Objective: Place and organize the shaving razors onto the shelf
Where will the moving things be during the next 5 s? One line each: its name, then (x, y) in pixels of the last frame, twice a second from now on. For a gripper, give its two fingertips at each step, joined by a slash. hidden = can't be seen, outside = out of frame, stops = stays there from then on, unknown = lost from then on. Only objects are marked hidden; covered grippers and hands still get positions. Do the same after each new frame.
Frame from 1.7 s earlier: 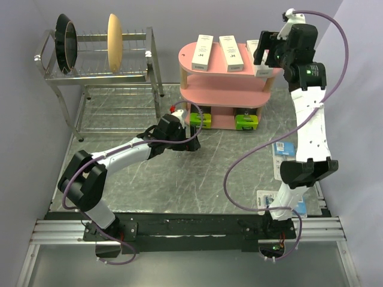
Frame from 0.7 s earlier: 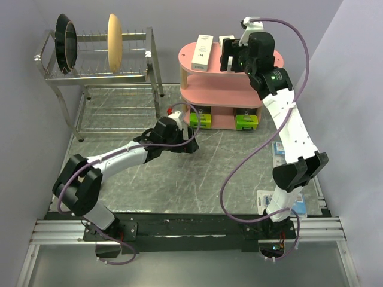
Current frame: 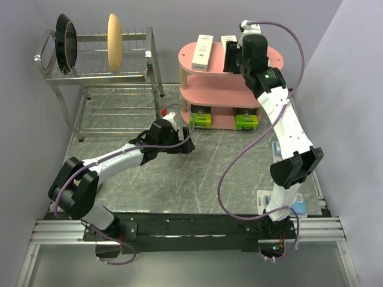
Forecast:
blue razor blister pack: (285, 161) (285, 161) (285, 161) (285, 161) (285, 161) (285, 161) (285, 161) (284, 161) (283, 154) (263, 130) (249, 112)
robot's left gripper: (177, 147)/(194, 147) (178, 146)/(195, 147) (176, 147)/(193, 147) (175, 147)/(192, 147) (178, 145)/(194, 145) (183, 151)/(200, 152) (182, 153)/(198, 154) (181, 154)/(197, 154) (180, 154)/(197, 155) (186, 152)/(202, 153) (197, 157)/(212, 161)
robot's right gripper: (226, 61)/(241, 61) (224, 65)/(239, 65) (226, 64)/(241, 66) (218, 64)/(241, 66) (285, 76)/(314, 83) (285, 163)/(308, 163) (283, 164)/(296, 163) (281, 163)/(289, 162) (283, 157)/(284, 157) (256, 130)/(258, 130) (248, 113)/(250, 113)

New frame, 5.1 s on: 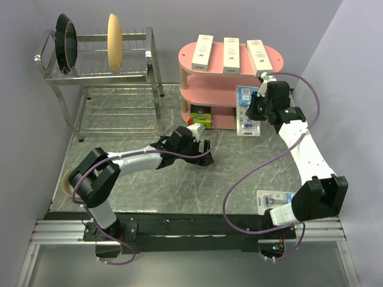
blue razor blister pack: (248, 111) (245, 108) (243, 105) (244, 103) (244, 103) (243, 102) (244, 106) stops
robot's left gripper: (198, 157)/(213, 161) (210, 156)/(216, 158) (232, 154)/(232, 154) (237, 143)/(237, 143) (245, 130)/(245, 130) (241, 138)/(241, 138) (241, 130)/(241, 130) (241, 127)/(241, 127) (243, 124)/(243, 124) stops
robot's right gripper: (248, 113)/(250, 113) (243, 110)/(245, 110) (244, 107)/(246, 107) (245, 104)/(247, 104) (243, 105)/(245, 105) (242, 103)/(244, 103) (239, 102)/(248, 102) (235, 100)/(245, 99) (245, 102)/(245, 102) (242, 129)/(242, 129) (246, 132)/(246, 132)

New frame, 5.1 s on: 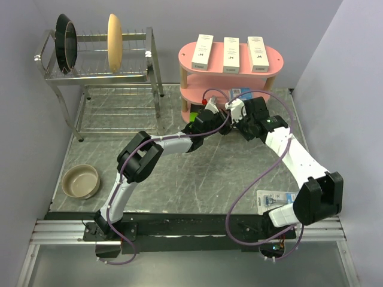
blue razor blister pack: (244, 109) (239, 101) (237, 95) stops
blue razor blister pack: (281, 203) (281, 203) (281, 203) (281, 203) (281, 203) (281, 203) (281, 203) (282, 203) (279, 198) (267, 196) (267, 196)
robot's left gripper: (243, 123)/(243, 123) (241, 121)/(241, 121) (228, 123)/(228, 123) (222, 130)/(222, 130) (223, 139)/(227, 139) (252, 174)/(253, 188) (265, 194)/(264, 207) (274, 192)/(276, 205) (278, 194)/(278, 195) (249, 181)/(249, 181) (250, 172)/(255, 182)
robot's right gripper: (246, 133)/(246, 133) (246, 121)/(246, 121) (242, 116)/(242, 116) (234, 108)/(234, 108) (241, 120)/(241, 120) (285, 139)/(309, 137) (271, 137)/(296, 133) (262, 152)/(287, 145) (263, 150)/(286, 146) (269, 142)/(294, 140) (284, 130)/(309, 135)

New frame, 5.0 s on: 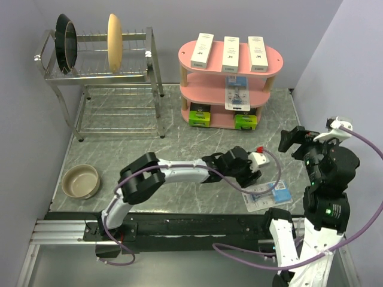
blue razor blister pack: (267, 196) (266, 196) (264, 196) (249, 190) (238, 187) (236, 186) (229, 184) (227, 183) (222, 179) (212, 149) (205, 111)
robot's left gripper: (251, 172)/(256, 183) (259, 185)/(262, 196) (261, 192)/(263, 198) (242, 183)/(245, 189) (240, 177)/(244, 188) (234, 182)/(235, 184) (225, 177)/(228, 183) (224, 179)/(226, 182) (224, 179)/(225, 182) (207, 136)/(209, 138) (200, 111)/(203, 112)
robot's right gripper: (284, 129)/(309, 134) (284, 126)/(309, 131) (283, 128)/(309, 133) (285, 124)/(311, 130) (285, 121)/(310, 127) (285, 122)/(309, 128) (284, 119)/(307, 126) (284, 119)/(307, 126) (283, 119)/(306, 126) (281, 115)/(303, 123) (282, 107)/(303, 116)

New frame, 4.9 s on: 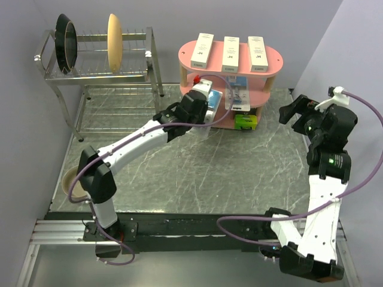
blue razor blister pack: (205, 112) (205, 104) (205, 96) (206, 93) (206, 93) (205, 96) (205, 96) (206, 93) (207, 89) stops
robot's left gripper: (200, 113)/(203, 113) (201, 105)/(204, 105) (201, 97)/(204, 97) (204, 92)/(206, 92) (201, 89)/(212, 91) (204, 98)/(206, 98) (202, 120)/(202, 120) (198, 112)/(198, 112) (203, 109)/(203, 109) (190, 128)/(190, 128) (185, 130)/(185, 130)
robot's right gripper: (282, 108)/(303, 116) (281, 107)/(301, 116) (281, 107)/(301, 116) (280, 107)/(300, 116) (281, 107)/(301, 116) (281, 109)/(301, 118) (282, 111)/(301, 120) (284, 111)/(303, 120) (283, 110)/(302, 120) (278, 118)/(295, 124) (247, 129)/(247, 129)

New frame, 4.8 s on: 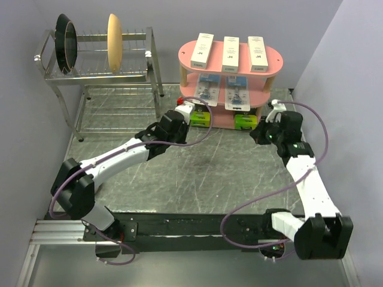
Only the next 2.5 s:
robot's left gripper: (186, 133)/(186, 133) (183, 126)/(183, 126) (181, 125)/(181, 125) (182, 125)/(182, 125) (174, 125)/(193, 135) (173, 124)/(191, 135)
robot's right gripper: (252, 133)/(252, 133) (238, 118)/(238, 118) (239, 113)/(239, 113) (240, 112)/(240, 112) (240, 139)/(254, 136) (256, 144)/(278, 141)

